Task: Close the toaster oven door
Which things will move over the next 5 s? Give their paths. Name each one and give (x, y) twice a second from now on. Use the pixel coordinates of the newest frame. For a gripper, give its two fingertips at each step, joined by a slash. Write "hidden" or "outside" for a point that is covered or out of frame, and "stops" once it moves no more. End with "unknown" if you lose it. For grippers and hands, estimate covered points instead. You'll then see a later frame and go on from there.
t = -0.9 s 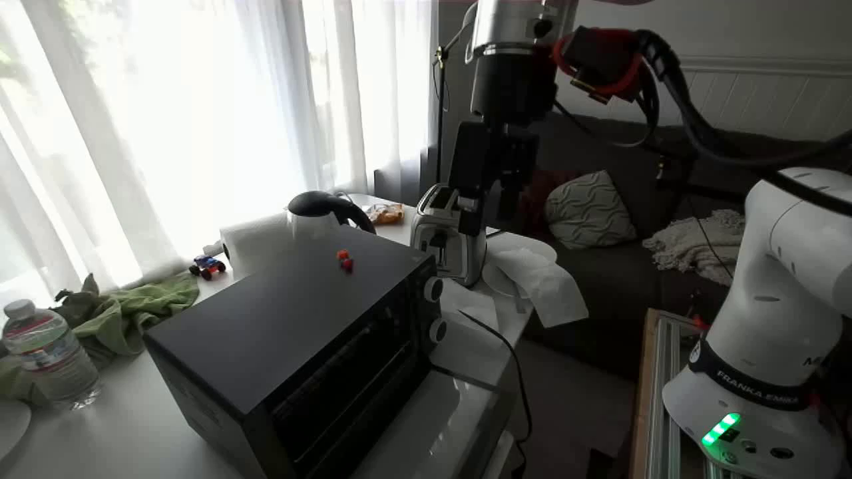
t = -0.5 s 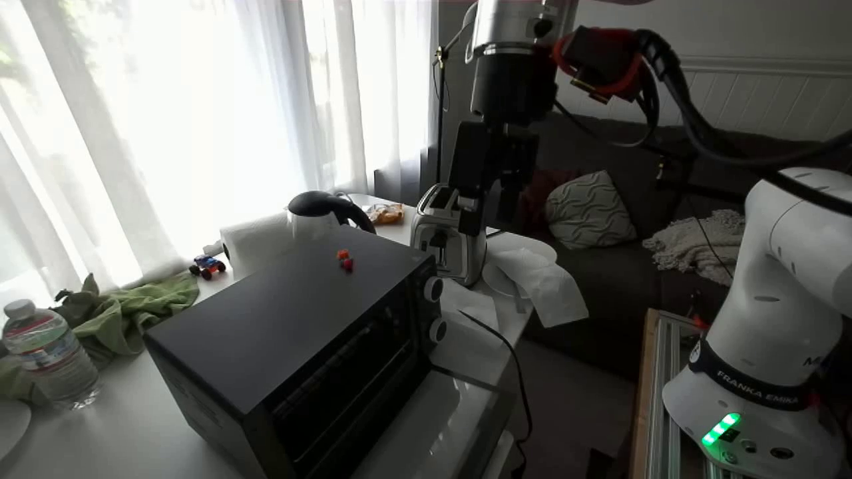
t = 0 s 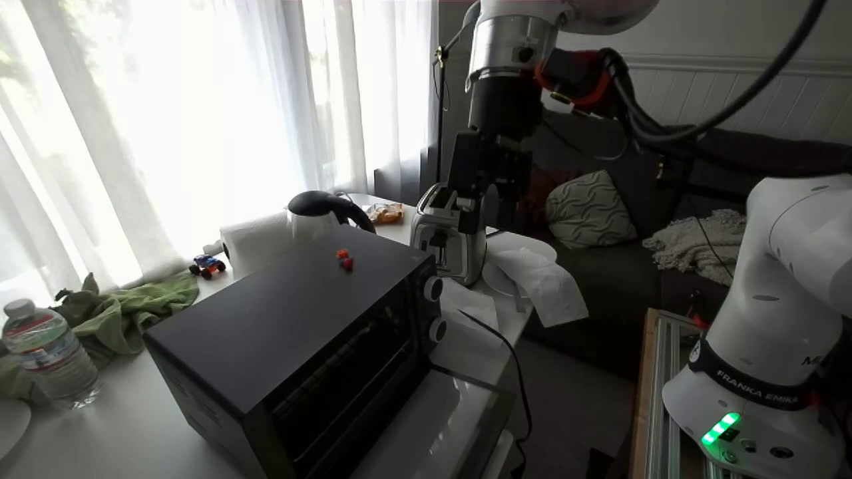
gripper: (503, 229)/(469, 233) (511, 263)/(481, 260) (523, 301)/(497, 297) (526, 327)/(503, 324) (525, 330)/(502, 327) (523, 337)/(502, 335) (514, 364)/(497, 366) (507, 394)/(498, 395) (502, 409)/(496, 391) (494, 407)/(486, 381) (484, 400)/(474, 370)

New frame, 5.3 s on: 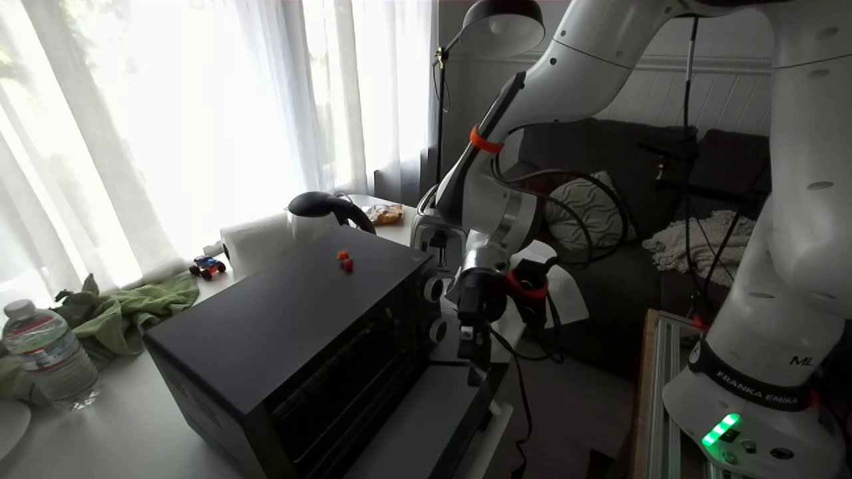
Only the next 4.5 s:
glass toaster oven door: (426, 432) (402, 419) (377, 393) (359, 375) stops
gripper: (479, 392)/(469, 361) (468, 370)/(460, 338) (460, 350)/(454, 317) (458, 342)/(452, 304) (458, 336)/(445, 296) (458, 321)/(429, 290) (468, 310)/(428, 291) (491, 300)/(446, 297) (498, 289)/(457, 295) (490, 276)/(452, 286)

